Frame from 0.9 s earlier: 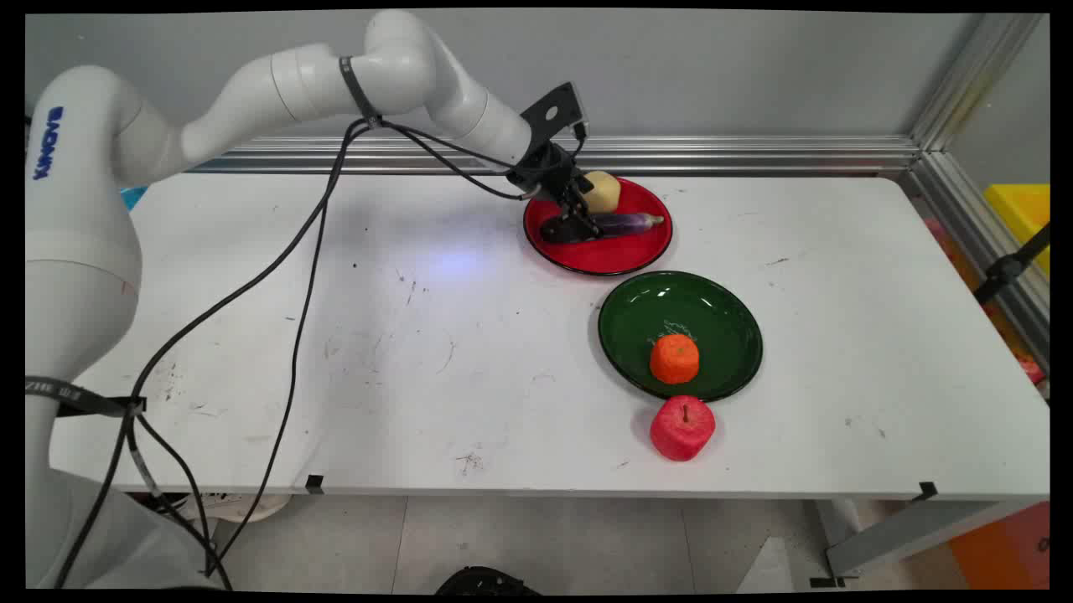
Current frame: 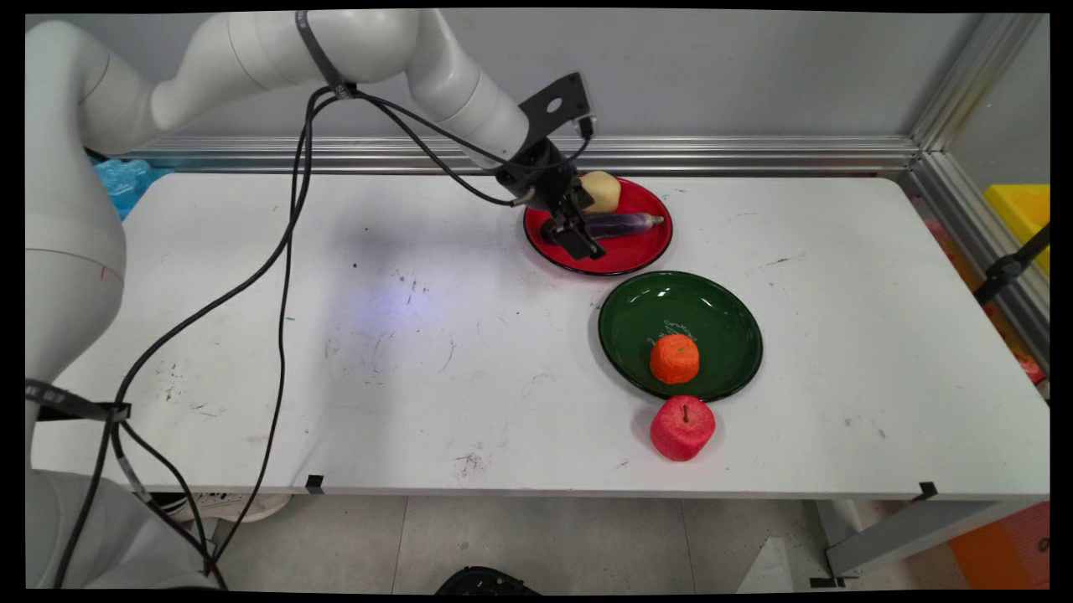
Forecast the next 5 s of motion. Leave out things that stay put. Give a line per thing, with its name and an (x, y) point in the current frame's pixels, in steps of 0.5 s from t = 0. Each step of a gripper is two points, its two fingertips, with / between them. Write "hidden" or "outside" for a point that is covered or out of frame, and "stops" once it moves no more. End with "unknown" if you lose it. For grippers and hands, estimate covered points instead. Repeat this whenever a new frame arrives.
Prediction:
orange: (674, 358) (674, 358) (674, 358) (674, 358) (674, 358) (674, 358) (678, 357) (676, 332) (673, 299) (660, 266) (639, 240)
robot gripper: (593, 258)/(590, 231) (633, 295)/(629, 268) (672, 332)/(667, 305) (676, 357)/(670, 330) (674, 372)/(671, 340) (674, 380)/(672, 343) (678, 373)/(675, 342) (676, 346)/(673, 318) (673, 313)/(669, 285) (660, 278)/(656, 252) (639, 252)/(636, 227)

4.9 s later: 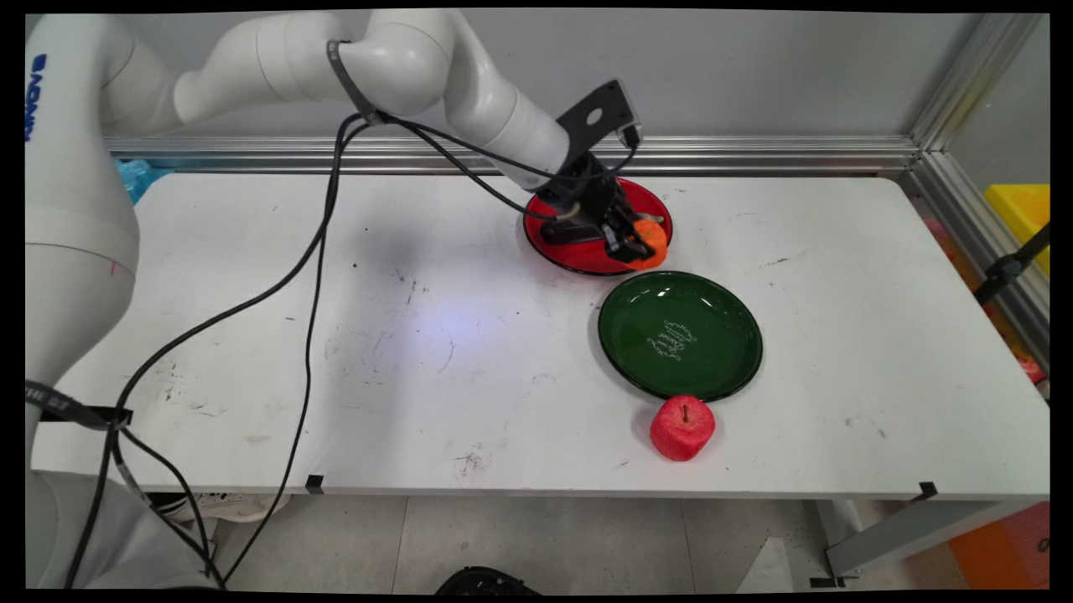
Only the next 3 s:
orange: (644, 245) (626, 229) (615, 223) (610, 225) (606, 230) (604, 236) (602, 241)
robot gripper: (644, 256)/(640, 231) (626, 241)/(623, 216) (615, 235)/(612, 209) (610, 237)/(607, 212) (606, 242)/(602, 217) (604, 248)/(600, 222) (602, 254)/(599, 226)

